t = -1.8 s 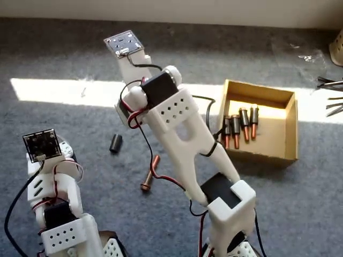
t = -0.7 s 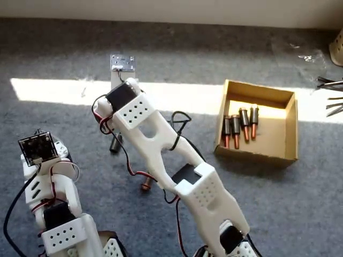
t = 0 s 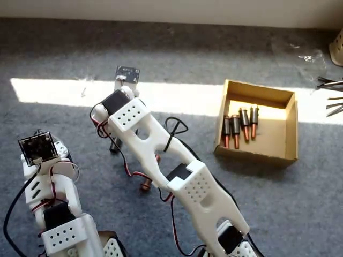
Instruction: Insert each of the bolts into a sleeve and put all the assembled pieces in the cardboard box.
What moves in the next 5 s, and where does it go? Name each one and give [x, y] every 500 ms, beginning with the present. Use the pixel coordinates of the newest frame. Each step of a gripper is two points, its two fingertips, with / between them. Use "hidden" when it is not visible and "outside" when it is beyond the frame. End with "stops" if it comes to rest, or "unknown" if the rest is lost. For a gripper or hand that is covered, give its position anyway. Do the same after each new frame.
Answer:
black cylindrical sleeve: [116, 143] [116, 143] [118, 143] [120, 142] [131, 133] [143, 117] [163, 123] [184, 140] hidden hidden [187, 150]
left gripper: [37, 131]/[41, 130] [37, 131]/[41, 130] [37, 131]/[41, 130] [37, 131]/[41, 130] [37, 131]/[41, 130] [37, 131]/[41, 130] [37, 131]/[41, 130] [37, 131]/[41, 130] [37, 130]/[42, 129] [43, 131]/[47, 130] [64, 132]/[68, 132]
right gripper: [112, 134]/[136, 137] [109, 142]/[131, 145] [112, 143]/[129, 143] [114, 143]/[128, 141] [125, 135]/[137, 131] [137, 119]/[149, 114] [157, 126]/[168, 119] [180, 146]/[191, 139] [185, 159]/[195, 151] [183, 158]/[193, 150] [182, 155]/[193, 147]

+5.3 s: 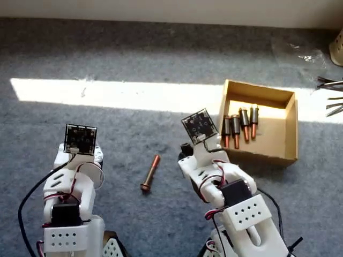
black cylindrical sleeve: [188, 150] [191, 151] [193, 149] stops
left gripper: [85, 131]/[89, 132] [98, 124]/[102, 125] [109, 130]/[113, 131] [125, 152]/[130, 154] [134, 169]/[141, 172] [140, 173]/[154, 179] [141, 176]/[155, 181] [142, 178]/[154, 182] [143, 178]/[152, 182] [142, 177]/[148, 181] [137, 173]/[142, 178]
right gripper: [182, 155]/[193, 148] [184, 154]/[197, 148] [187, 152]/[200, 147] [187, 152]/[199, 147] [187, 152]/[199, 147] [187, 152]/[199, 147] [189, 151]/[201, 146] stops

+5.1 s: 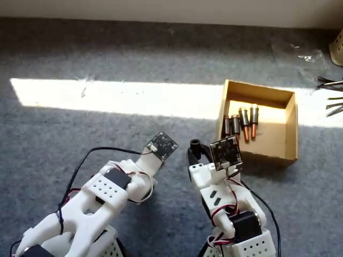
left gripper: [136, 172]/[140, 178] [126, 165]/[129, 172] [127, 157]/[128, 164] [130, 155]/[129, 161] [132, 157]/[130, 167] [130, 153]/[131, 166] [123, 147]/[135, 159] [119, 153]/[136, 159] [125, 162]/[142, 159] [127, 165]/[142, 157] [129, 167]/[141, 156]

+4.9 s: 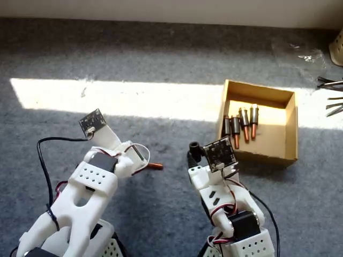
black cylindrical sleeve: [195, 151] [195, 151] [195, 151] [195, 151] [195, 151] [195, 151] [195, 151] [193, 152] [183, 148] [170, 141] [167, 140]
copper-coloured bolt: [144, 164] [144, 164] [143, 164] [142, 165] [136, 171] [129, 175] [127, 169] [126, 162] hidden hidden hidden
left gripper: [129, 167]/[142, 156] [130, 167]/[139, 157] [131, 165]/[136, 158] [129, 164]/[134, 158] [126, 166]/[131, 161] [123, 166]/[129, 164] [126, 159]/[132, 161] [130, 143]/[134, 148] [131, 122]/[137, 127] [137, 111]/[143, 115] [139, 108]/[148, 110]
right gripper: [189, 153]/[202, 149] [189, 153]/[202, 149] [189, 153]/[202, 149] [189, 153]/[202, 149] [189, 153]/[202, 149] [189, 153]/[202, 149] [189, 153]/[202, 149] [187, 154]/[200, 149] [177, 150]/[189, 145] [165, 143]/[176, 136] [161, 143]/[172, 136]

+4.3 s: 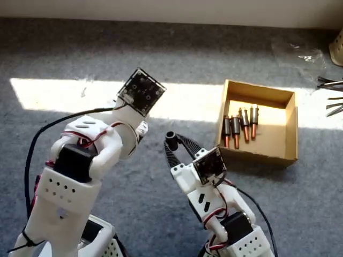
black cylindrical sleeve: [172, 141] [168, 140] [164, 139] [160, 139] [160, 139] [162, 139] [163, 138] [164, 138] [166, 136] stops
copper-coloured bolt: hidden hidden hidden [148, 107] [153, 109] [156, 110] [156, 110] [157, 112] [161, 117] [164, 122] [165, 125]
left gripper: [136, 112]/[141, 117] [138, 109]/[146, 112] [141, 106]/[150, 107] [144, 103]/[155, 103] [148, 105]/[160, 105] [151, 106]/[162, 106] [150, 105]/[162, 106] [152, 107]/[164, 108] [155, 112]/[167, 113] [158, 117]/[170, 118] [159, 118]/[180, 122]
right gripper: [166, 143]/[177, 137] [162, 143]/[173, 136] [159, 143]/[170, 135] [155, 142]/[166, 135] [155, 143]/[166, 136] [157, 143]/[167, 135] [158, 142]/[168, 134] [158, 141]/[169, 133] [160, 139]/[171, 132] stops

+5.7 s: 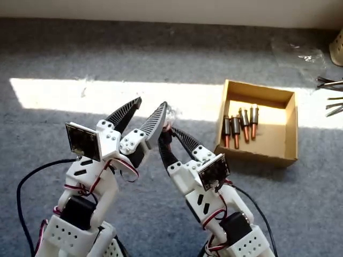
black cylindrical sleeve: [167, 135] [184, 137] [201, 139] [214, 131] [229, 119] hidden hidden hidden hidden [263, 127] hidden
copper-coloured bolt: [167, 137] [184, 138] [201, 138] [214, 130] [229, 119] hidden [258, 128] [259, 129] [260, 131] [262, 132] hidden
left gripper: [140, 98]/[166, 102] [127, 111]/[141, 113] [114, 124]/[118, 124] [99, 140]/[103, 140] [92, 142]/[97, 143] [88, 144]/[93, 145] [88, 144]/[93, 145] [89, 145]/[93, 146] [91, 146]/[95, 147] [93, 146]/[97, 146] [93, 141]/[97, 141]
right gripper: [161, 138]/[173, 130] [178, 139]/[190, 133] [195, 139]/[208, 136] [207, 132]/[220, 129] [233, 119]/[245, 118] [257, 116]/[270, 117] [255, 122]/[266, 124] [254, 125]/[266, 126] [256, 125]/[270, 127] [255, 124]/[270, 126] [246, 120]/[260, 121]

